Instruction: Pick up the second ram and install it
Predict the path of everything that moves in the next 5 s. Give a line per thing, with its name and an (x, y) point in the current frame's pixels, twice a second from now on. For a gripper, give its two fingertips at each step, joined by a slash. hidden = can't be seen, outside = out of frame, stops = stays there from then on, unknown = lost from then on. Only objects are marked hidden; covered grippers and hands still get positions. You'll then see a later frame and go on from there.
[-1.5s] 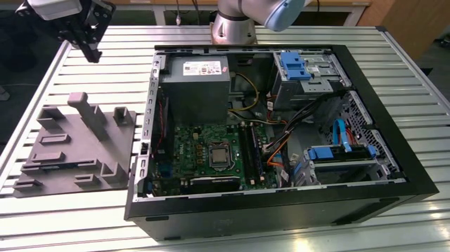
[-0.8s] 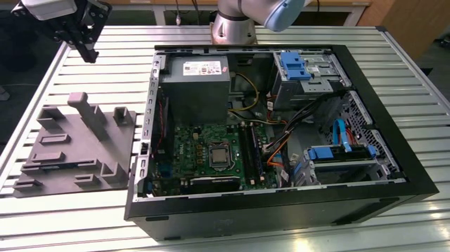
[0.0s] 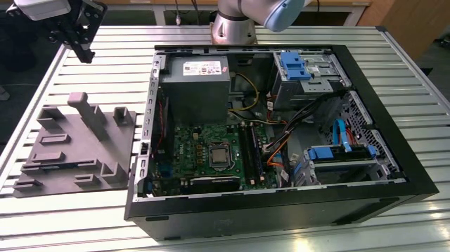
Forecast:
gripper: (88, 58)/(87, 58) (85, 58)/(85, 58) (83, 58)/(82, 58) (80, 58)/(80, 58) (77, 59)/(77, 59) (75, 59)/(75, 59) (72, 59)/(71, 59) (69, 59)/(69, 59) (67, 59)/(67, 59) (65, 59)/(64, 59) (63, 61)/(63, 61)

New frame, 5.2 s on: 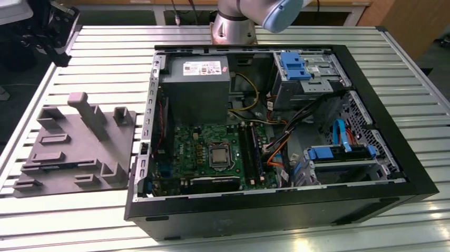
gripper: (63, 62)/(63, 62) (62, 65)/(62, 65) (62, 67)/(61, 67) (61, 70)/(61, 70) (61, 72)/(60, 72) (60, 75)/(60, 75) (59, 77)/(59, 77) (59, 78)/(58, 78) stops

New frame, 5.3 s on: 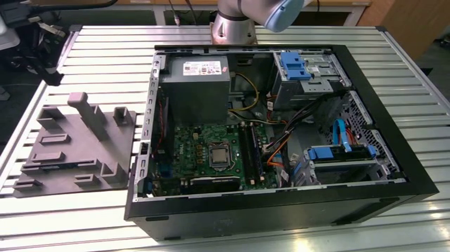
gripper: (55, 81)/(55, 81) (54, 81)/(54, 81) (54, 82)/(54, 82) (53, 83)/(53, 83) (53, 84)/(52, 84) (52, 85)/(51, 85) (51, 85)/(51, 85) (50, 85)/(50, 85) (50, 86)/(49, 86) (50, 88)/(49, 88) (49, 90)/(49, 90)

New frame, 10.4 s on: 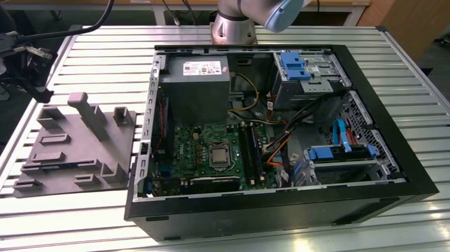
gripper: (45, 98)/(45, 98) (45, 100)/(44, 100) (44, 101)/(44, 101) (44, 103)/(44, 103) (44, 103)/(44, 103) (44, 104)/(44, 104) (45, 105)/(44, 105) (45, 105)/(45, 105) (45, 106)/(45, 106) stops

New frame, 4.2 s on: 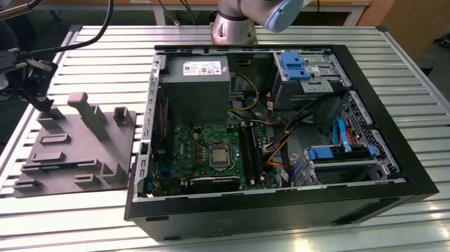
gripper: (46, 107)/(45, 107) (46, 108)/(45, 108) (45, 111)/(45, 111) (44, 113)/(43, 113) (42, 115)/(42, 115) (41, 117)/(41, 117) stops

